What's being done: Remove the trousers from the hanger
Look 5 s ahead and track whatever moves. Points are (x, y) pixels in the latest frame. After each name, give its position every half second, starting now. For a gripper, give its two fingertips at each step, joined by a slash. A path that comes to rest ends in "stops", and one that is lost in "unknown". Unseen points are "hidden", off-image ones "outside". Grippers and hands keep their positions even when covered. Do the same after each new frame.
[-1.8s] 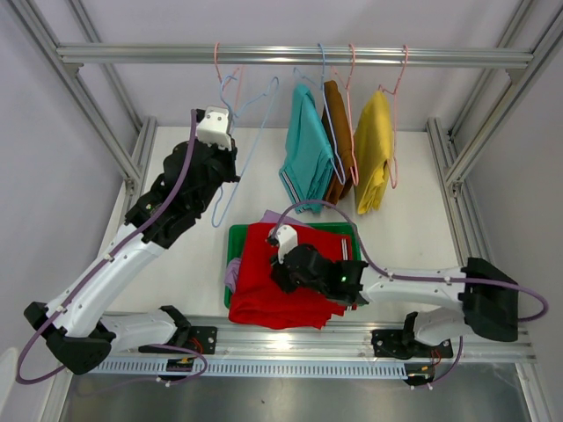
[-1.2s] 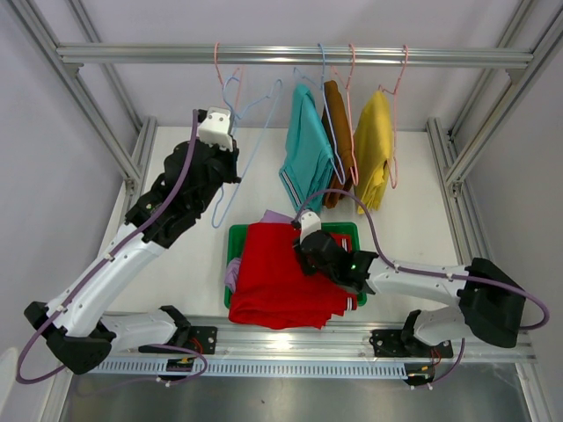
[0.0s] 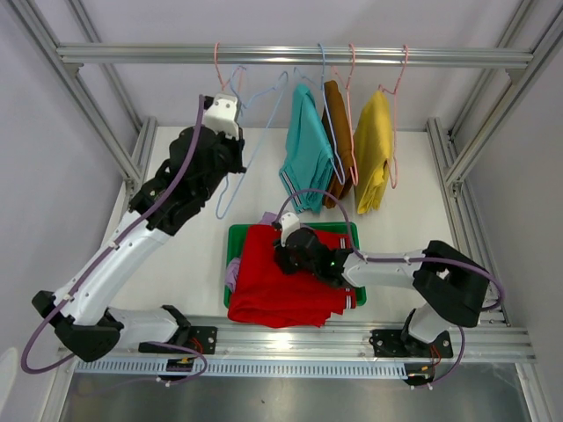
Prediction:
blue wire hanger: (251, 137) (258, 116) (258, 104) (246, 108) (248, 113) (252, 113) stops
left gripper: (237, 123)/(242, 124) (252, 93)/(258, 94) (251, 78)/(256, 79) (247, 87)/(252, 88) (246, 97)/(253, 98) (243, 115)/(256, 116) (255, 122)/(270, 130) (294, 114)/(310, 134) (322, 95)/(338, 117) (326, 96)/(343, 115) (324, 99)/(336, 110)
right gripper: (275, 253)/(286, 273) (280, 258)/(291, 279) (282, 260)/(294, 282) (282, 260)/(294, 282) (281, 261)/(293, 282) (283, 261)/(294, 283) (293, 260)/(304, 282) (306, 257)/(316, 279) stops

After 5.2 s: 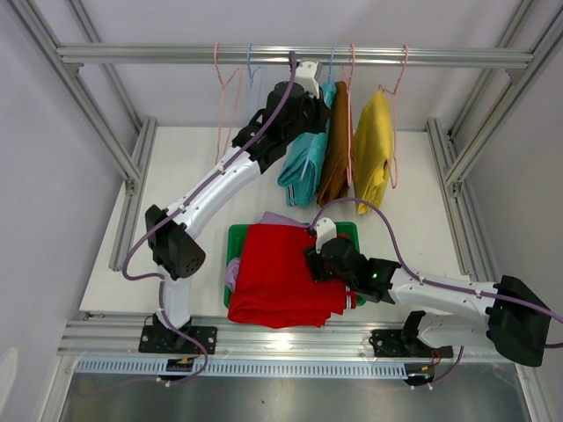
blue wire hanger: (319, 113) (311, 113) (302, 109) (289, 117) (275, 147) (271, 172) stops
teal trousers: (307, 149) (305, 149) (300, 154) (293, 161) (286, 171) (284, 175) stops
left gripper: (321, 102)/(326, 105) (311, 100)/(317, 102) (302, 93)/(308, 95) (289, 101)/(294, 102) (276, 131)/(282, 132) (272, 155)/(278, 156) (269, 156)/(274, 156) (266, 156)/(271, 157) stops
right gripper: (305, 259)/(316, 281) (305, 259)/(316, 281) (306, 258)/(316, 280) (305, 250)/(316, 273) (296, 235)/(307, 259) (282, 222)/(292, 246) (277, 214)/(288, 237) (273, 206)/(284, 227) (272, 201)/(282, 222) (274, 199)/(282, 215) (282, 193)/(286, 200)

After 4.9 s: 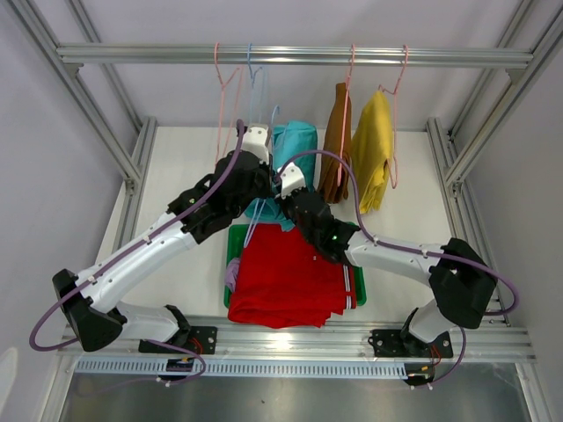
blue wire hanger: (269, 176) (274, 171) (285, 172) (296, 179) (304, 187) (305, 185) (301, 183) (293, 188) (290, 197) (281, 197) (261, 179)
teal trousers: (285, 177) (292, 176) (317, 185) (333, 190) (335, 195) (325, 191) (318, 195) (317, 211) (339, 218) (365, 230) (335, 247)
pink wire hanger: (345, 114) (346, 114) (352, 114) stops
left gripper: (267, 160)/(273, 161) (265, 159)/(270, 160) (268, 161)/(273, 162) (278, 167)/(283, 169) (286, 174)/(292, 175) (292, 172)/(298, 174) (295, 173)/(300, 174) (292, 172)/(297, 173) (296, 177)/(301, 179) (289, 176)/(294, 178) (258, 165)/(263, 166)
right gripper: (277, 197)/(281, 204) (302, 174)/(306, 180) (337, 170)/(340, 176) (351, 167)/(353, 174) (343, 165)/(346, 172) (320, 168)/(323, 175) (310, 185)/(313, 192) (325, 207)/(328, 214) (368, 195)/(370, 203) (388, 203)/(391, 211) (327, 233)/(331, 242)

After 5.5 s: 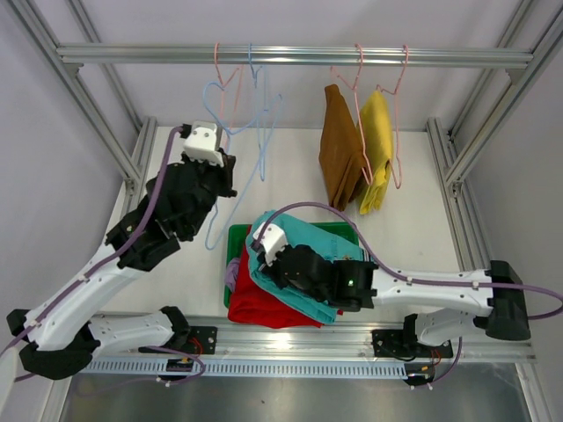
blue wire hanger: (239, 160) (237, 157) (241, 159) (246, 161) (251, 164) (253, 164) (264, 149) (277, 122) (272, 103) (272, 108) (271, 112)
teal trousers: (303, 266) (299, 269) (296, 271) (296, 272) (294, 275) stops
left gripper: (224, 153)/(230, 154) (221, 151)/(226, 152) (225, 153)/(231, 154) (232, 155)/(237, 157) (238, 158)/(243, 160) (241, 158)/(247, 160) (256, 139)/(261, 140) (274, 103)/(279, 104) (272, 80)/(277, 81) (276, 87)/(281, 87) (274, 93)/(280, 93)
right gripper: (260, 266)/(266, 275) (240, 295)/(259, 315) (260, 281)/(275, 307) (267, 267)/(278, 293) (264, 261)/(274, 286) (271, 258)/(282, 282) (291, 265)/(303, 287) (308, 276)/(320, 297) stops

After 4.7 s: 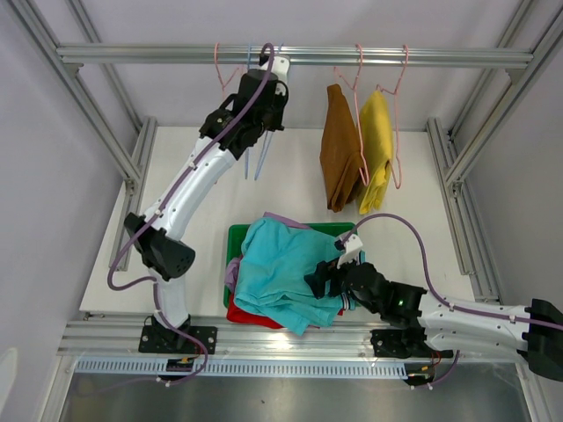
left gripper: (277, 91)/(282, 91) (273, 94)/(279, 98) (270, 96)/(281, 111) (272, 98)/(289, 121) (308, 101)/(329, 127) (348, 107)/(368, 134) (357, 109)/(374, 128) (362, 111)/(376, 120) (363, 113)/(372, 120) (363, 115)/(366, 120) (362, 113)/(364, 117)
right gripper: (305, 278)/(318, 298) (305, 278)/(318, 298) (306, 278)/(318, 299) (307, 279)/(319, 299) (314, 279)/(326, 299) (321, 278)/(334, 299) stops

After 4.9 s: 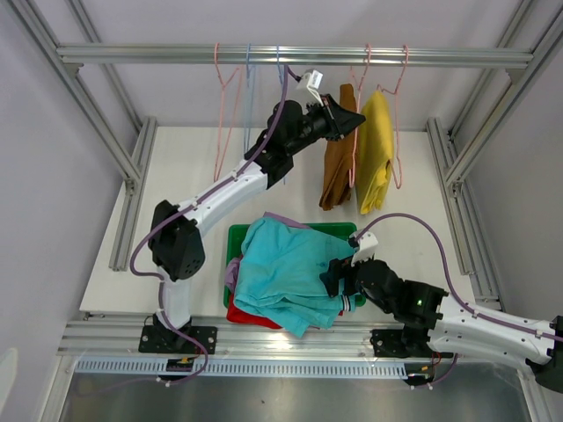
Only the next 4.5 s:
brown trousers: (340, 149) (341, 159) (347, 153) (348, 152) (349, 152) (353, 155) (356, 160) (357, 164) (346, 148) (339, 137)
pink wire hanger: (357, 115) (353, 115) (360, 115) (362, 115) (365, 115) (369, 114) (373, 115) (375, 115) (365, 111) (356, 107)
left gripper: (362, 115)/(365, 120) (356, 95)/(358, 99) (349, 88)/(351, 92) (353, 99)/(364, 109) (362, 109)/(376, 122) (380, 116)/(387, 123) (389, 118)/(392, 122) (389, 116)/(392, 120) (376, 109)/(379, 113) (365, 104)/(368, 108)

